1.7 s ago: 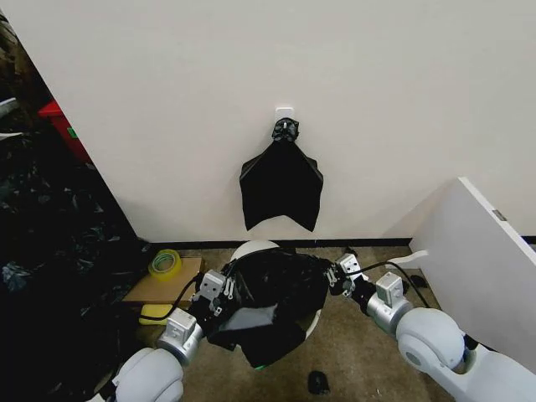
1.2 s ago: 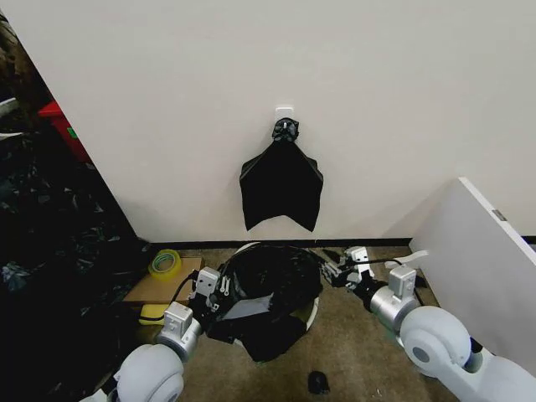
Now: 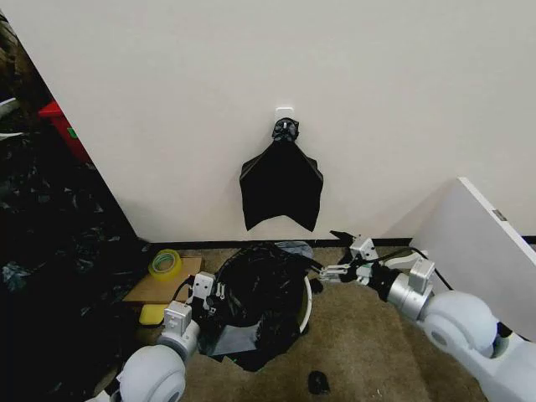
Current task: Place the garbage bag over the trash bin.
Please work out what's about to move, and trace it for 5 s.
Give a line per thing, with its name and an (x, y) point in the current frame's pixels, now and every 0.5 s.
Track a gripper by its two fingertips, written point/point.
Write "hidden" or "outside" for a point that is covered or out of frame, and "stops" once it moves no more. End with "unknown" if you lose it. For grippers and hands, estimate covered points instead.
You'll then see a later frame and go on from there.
black garbage bag: (257, 305) (257, 301) (257, 297) (256, 293) (254, 289) (253, 287) (253, 286) (252, 285) (252, 282) (252, 278) (252, 274)
round white-rimmed trash bin: (260, 300) (259, 297) (258, 294) (257, 291) (257, 288) (256, 286) (257, 284) (257, 283) (256, 281) (255, 279) (253, 278)
robot's left gripper: (224, 271)/(224, 271) (220, 271)/(221, 271) (220, 277)/(221, 277) (220, 275)/(221, 275) (219, 273)/(219, 273) (211, 269)/(212, 269) (213, 269)/(214, 269) (216, 268)/(216, 268) (216, 268)/(216, 268) (212, 268)/(212, 268) (212, 276)/(213, 276)
robot's right gripper: (326, 233)/(303, 256) (321, 259)/(286, 275) (286, 261)/(254, 285) (285, 272)/(267, 289) (287, 280)/(284, 284) (290, 277)/(290, 277) (275, 295)/(261, 303) (275, 308)/(252, 325) (264, 315)/(259, 318) (271, 306)/(271, 306) (295, 306)/(295, 306)

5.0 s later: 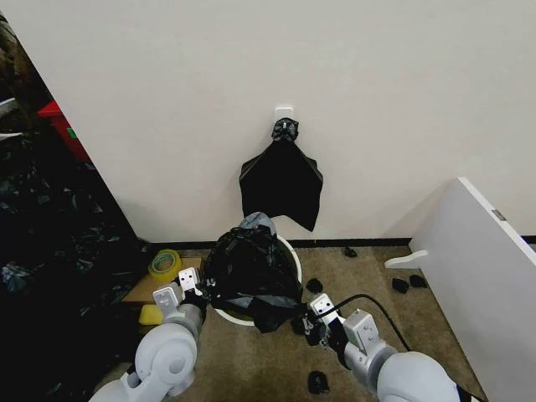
black garbage bag: (252, 274) (254, 275) (255, 276) (255, 274) (255, 272) (257, 270) (257, 265) (266, 252) (271, 252) (267, 251) (260, 252)
round white-rimmed trash bin: (253, 278) (254, 279) (255, 280) (255, 279) (256, 277) (258, 276) (257, 273) (260, 266) (265, 266) (262, 263) (255, 262)
robot's left gripper: (212, 276)/(213, 276) (210, 274)/(211, 274) (214, 274)/(215, 274) (212, 268)/(213, 268) (213, 265)/(213, 265) (214, 264)/(215, 263) (214, 263)/(215, 263) (219, 261)/(219, 261) (224, 256)/(225, 256) (225, 255)/(226, 255) (217, 258)/(217, 258)
robot's right gripper: (295, 306)/(295, 306) (293, 300)/(289, 303) (291, 263)/(268, 283) (291, 257)/(261, 277) (292, 266)/(271, 280) (296, 275)/(291, 279) (296, 272)/(295, 272) (312, 235)/(312, 235) (325, 249)/(325, 249) (316, 263)/(315, 263) (343, 245)/(325, 245)

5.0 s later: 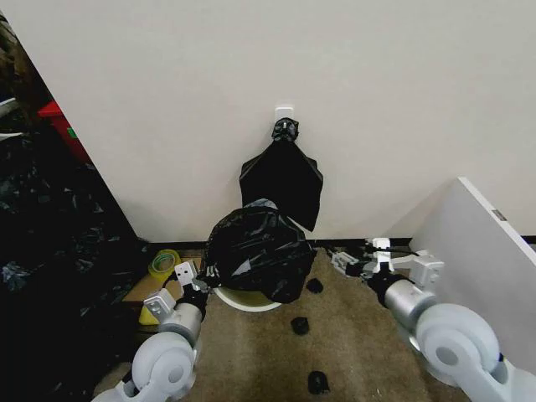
black garbage bag: (260, 252) (274, 264) (283, 273) (286, 276) (288, 277) (292, 282) (296, 286) (292, 285) (278, 277) (271, 276) (272, 278)
round white-rimmed trash bin: (255, 262) (267, 273) (276, 280) (278, 281) (280, 283) (283, 287) (287, 291) (284, 290) (272, 284) stops
robot's left gripper: (217, 258)/(217, 258) (227, 259)/(228, 259) (237, 260)/(237, 260) (237, 259)/(238, 259) (237, 259)/(237, 259) (242, 260)/(242, 260) (246, 259)/(246, 259) (243, 262)/(244, 262) (228, 266)/(228, 266) (226, 271)/(226, 271) (231, 266)/(231, 266)
robot's right gripper: (343, 245)/(325, 245) (335, 238)/(311, 244) (317, 222)/(302, 223) (306, 222)/(298, 222) (305, 222)/(305, 222) (303, 229)/(303, 229) (309, 236)/(309, 236) (318, 235)/(311, 238) (340, 212)/(317, 220) (309, 260)/(280, 282) (297, 282)/(272, 296)

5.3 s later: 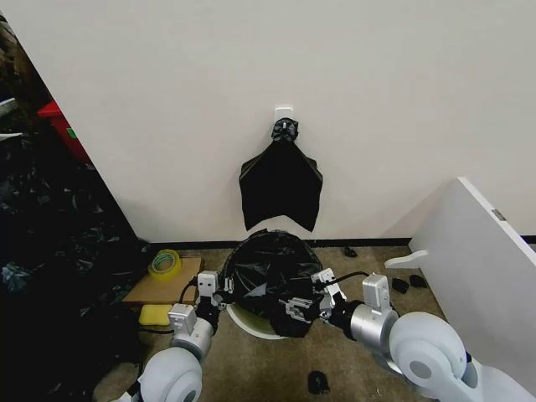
black garbage bag: (273, 279) (274, 279) (269, 276) (263, 274) (261, 274) (257, 267) (253, 261) (251, 255) (253, 256) stops
round white-rimmed trash bin: (271, 286) (272, 286) (267, 282) (262, 276) (260, 273) (256, 267) (252, 261) (250, 255) (253, 256) stops
robot's left gripper: (232, 267)/(233, 267) (233, 267)/(233, 267) (227, 270)/(227, 270) (224, 280)/(224, 280) (217, 272)/(217, 272) (198, 260)/(198, 260) (203, 258)/(203, 258) (210, 255)/(210, 255) stops
robot's right gripper: (292, 286)/(274, 295) (279, 293)/(277, 295) (270, 291)/(270, 291) (261, 320)/(261, 320) (274, 330)/(273, 330) (281, 311)/(278, 316) (266, 291)/(248, 295) (265, 289)/(239, 292) (263, 287)/(237, 290) (263, 281)/(239, 282) (260, 285)/(251, 285)

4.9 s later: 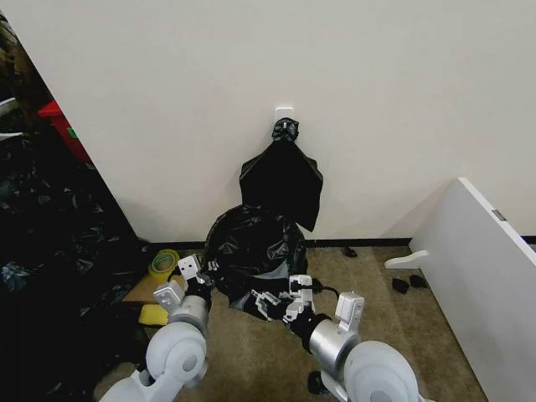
black garbage bag: (255, 260) (252, 255) (245, 246) (244, 244) (242, 246) (245, 249) (249, 251) (250, 251) (251, 250) (254, 251) (261, 256)
round white-rimmed trash bin: (255, 257) (252, 253) (245, 246) (243, 243) (241, 244) (245, 246) (249, 249) (250, 249) (251, 248) (254, 249) (260, 256)
robot's left gripper: (214, 255)/(214, 254) (210, 253)/(210, 253) (206, 253)/(206, 253) (201, 250)/(201, 250) (202, 251)/(202, 250) (204, 249)/(204, 249) (208, 249)/(208, 249) (209, 249)/(209, 249) (209, 249)/(209, 248) (212, 251)/(213, 251) (223, 263)/(223, 263)
robot's right gripper: (260, 286)/(248, 286) (258, 282)/(258, 282) (265, 278)/(265, 278) (285, 297)/(285, 297) (289, 293)/(289, 293) (288, 288)/(269, 290) (286, 283)/(259, 285) (276, 285)/(267, 285) (277, 287)/(277, 287) (293, 294)/(293, 294) (300, 290)/(300, 290)

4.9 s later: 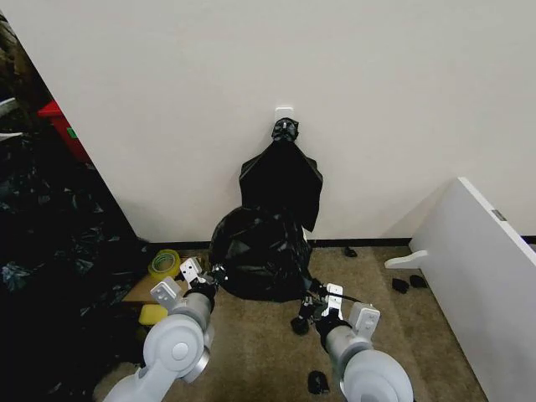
black garbage bag: (260, 255) (264, 260) (265, 263) (259, 257) (254, 252) (259, 258) (275, 268) (285, 275) (287, 277) (288, 276) (293, 280)
round white-rimmed trash bin: (260, 255) (264, 261) (264, 262) (257, 256) (253, 252) (259, 258) (275, 268) (285, 275) (287, 277) (288, 276) (293, 280)
robot's left gripper: (222, 262)/(222, 262) (227, 267)/(227, 267) (231, 269)/(231, 269) (216, 262)/(216, 262) (212, 256)/(212, 256) (218, 255)/(218, 255) (240, 259)/(240, 259) (243, 261)/(243, 261) (246, 263)/(246, 263) (244, 261)/(244, 261) (250, 262)/(250, 262)
robot's right gripper: (299, 290)/(299, 290) (298, 296)/(297, 296) (291, 309)/(291, 309) (301, 302)/(289, 302) (314, 295)/(288, 294) (310, 279)/(286, 281) (276, 275)/(271, 276) (274, 287)/(274, 287) (251, 275)/(251, 275) (266, 273)/(266, 273) (281, 273)/(281, 273)

